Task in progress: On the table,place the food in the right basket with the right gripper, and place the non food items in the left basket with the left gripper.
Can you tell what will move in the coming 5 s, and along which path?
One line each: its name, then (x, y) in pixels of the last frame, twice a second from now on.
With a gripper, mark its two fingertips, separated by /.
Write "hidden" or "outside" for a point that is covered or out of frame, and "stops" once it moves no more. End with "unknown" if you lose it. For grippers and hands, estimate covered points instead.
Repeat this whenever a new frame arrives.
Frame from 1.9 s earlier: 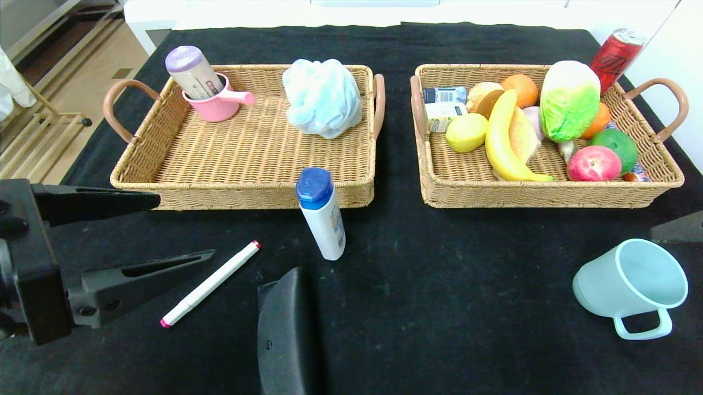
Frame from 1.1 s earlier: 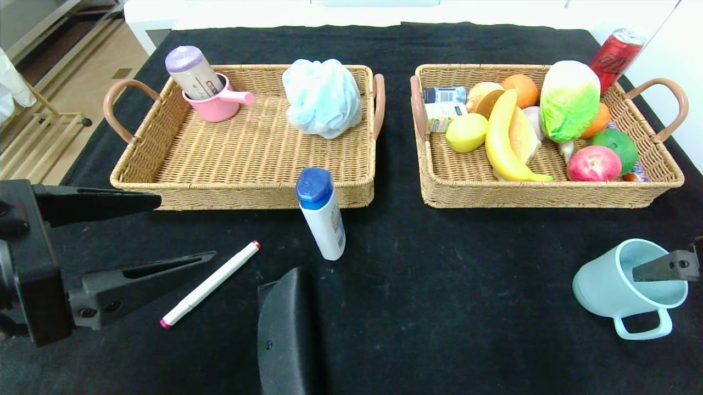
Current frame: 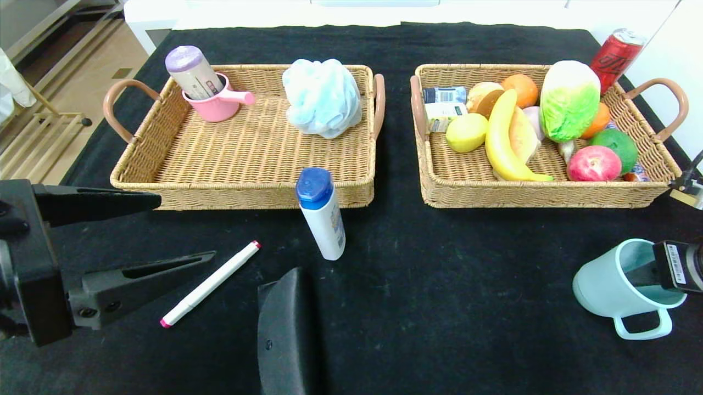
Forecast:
light blue mug: (631, 285) (635, 283) (630, 278) (611, 269) (557, 261) (489, 271) (437, 287) (418, 280) (411, 276) stops
right gripper: (618, 278)/(626, 269) (624, 278)/(629, 271) (621, 272)/(626, 266) (604, 264)/(609, 257) (552, 256)/(557, 249) (485, 265)/(490, 258) (437, 279)/(442, 272) (416, 273)/(421, 267) (401, 272)/(410, 260) (404, 262)/(420, 244) (443, 234)/(469, 214)

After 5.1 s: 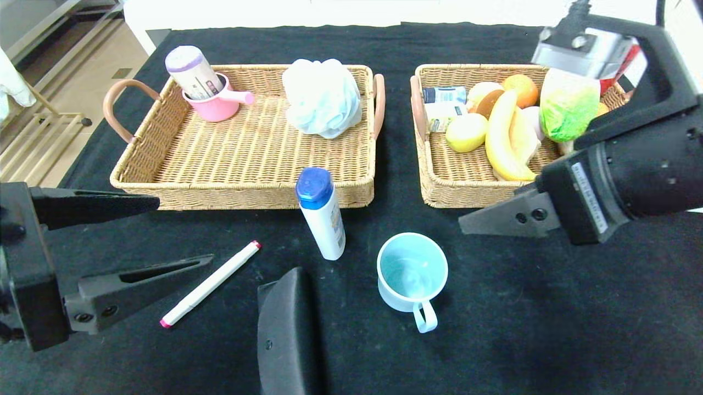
left gripper: (159, 202)/(214, 257) (166, 208)/(219, 269) (174, 213)/(225, 276) (181, 217)/(230, 283) (194, 219)/(249, 279) (235, 220)/(303, 270) (268, 224)/(335, 263) (286, 215)/(351, 247) (299, 206)/(362, 232) (307, 196)/(369, 218) (308, 195)/(370, 216)
right gripper: (459, 224)/(489, 204) (576, 204)/(601, 173) (603, 206)/(625, 173) (623, 210)/(642, 175) (624, 219)/(644, 182) stops

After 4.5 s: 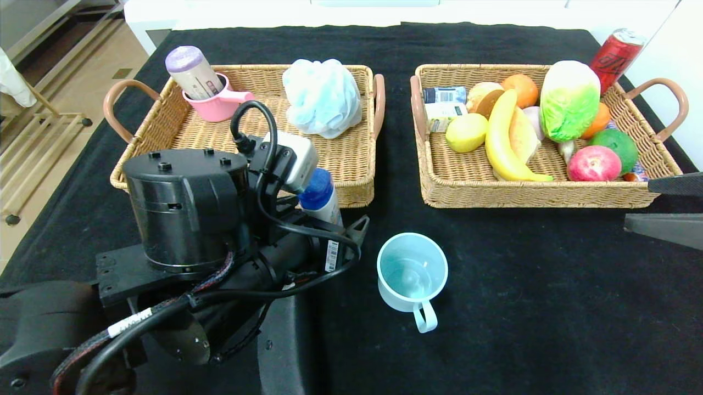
white bottle with blue cap: (322, 213) (322, 213) (322, 213) (322, 212) (321, 209) (313, 194) (293, 159) (253, 79) (234, 57) (230, 54) (241, 62)
left gripper: (306, 196)/(369, 218) (308, 195)/(370, 216) (310, 194)/(368, 214) (316, 198)/(355, 210) (318, 197)/(347, 207) (309, 184)/(342, 194) (289, 155)/(330, 166) (253, 79)/(291, 92) (234, 52)/(266, 61) (231, 50)/(258, 57) (241, 57)/(266, 64)

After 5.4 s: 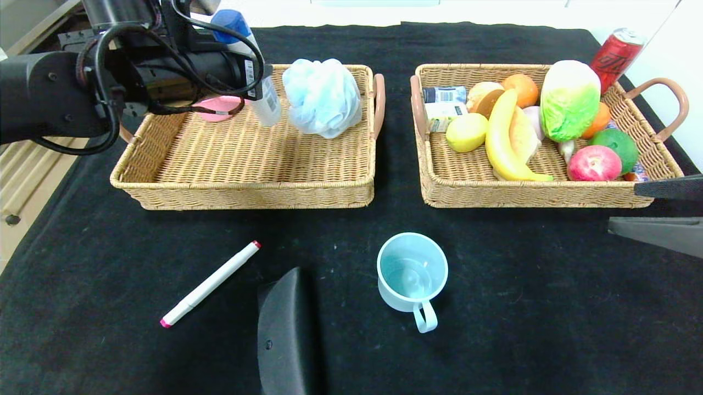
white bottle with blue cap: (248, 67) (267, 91) (267, 93) stops
left gripper: (248, 61)/(274, 69) (244, 51)/(281, 66) (241, 42)/(277, 60) (237, 34)/(272, 53) (234, 25)/(268, 46) (279, 89)/(308, 116) (327, 142)/(353, 172) (359, 177)/(383, 206) (378, 213)/(403, 241) (387, 245)/(412, 272) (393, 262)/(418, 286)

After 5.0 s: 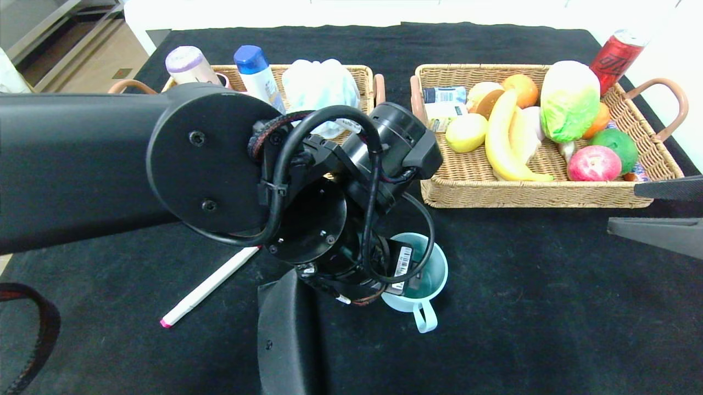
light blue mug: (412, 276) (411, 277) (399, 280) (395, 278) (391, 272) (371, 244) (326, 200) (269, 163) (224, 129) (195, 118) (174, 112)
left gripper: (393, 262)/(418, 286) (395, 271)/(406, 284) (394, 274)/(402, 282) (392, 272)/(399, 280) (387, 266)/(394, 274) (368, 236)/(374, 244) (318, 196)/(323, 203) (257, 164)/(261, 171) (213, 135)/(216, 143) (183, 124)/(186, 131) (161, 116)/(163, 123)

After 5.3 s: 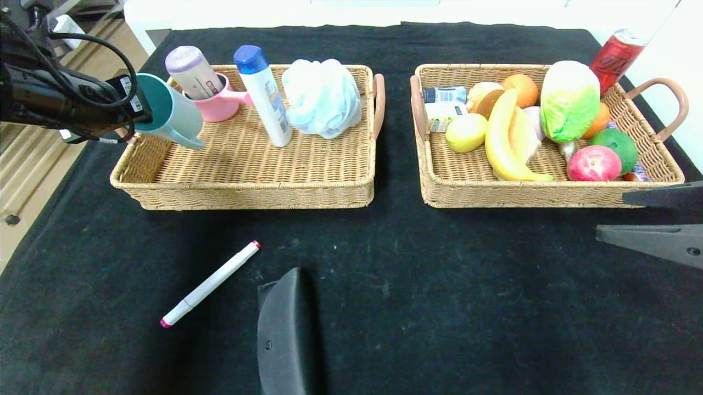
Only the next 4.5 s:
light blue mug: (165, 110) (175, 125) stops
left gripper: (153, 112)/(155, 119) (159, 98)/(163, 114) (163, 93)/(168, 113) (153, 115)/(160, 136) (155, 153)/(165, 178) (170, 193)/(183, 223) (185, 233)/(202, 267) (197, 257)/(217, 293) (207, 265)/(228, 299) (212, 263)/(234, 294)

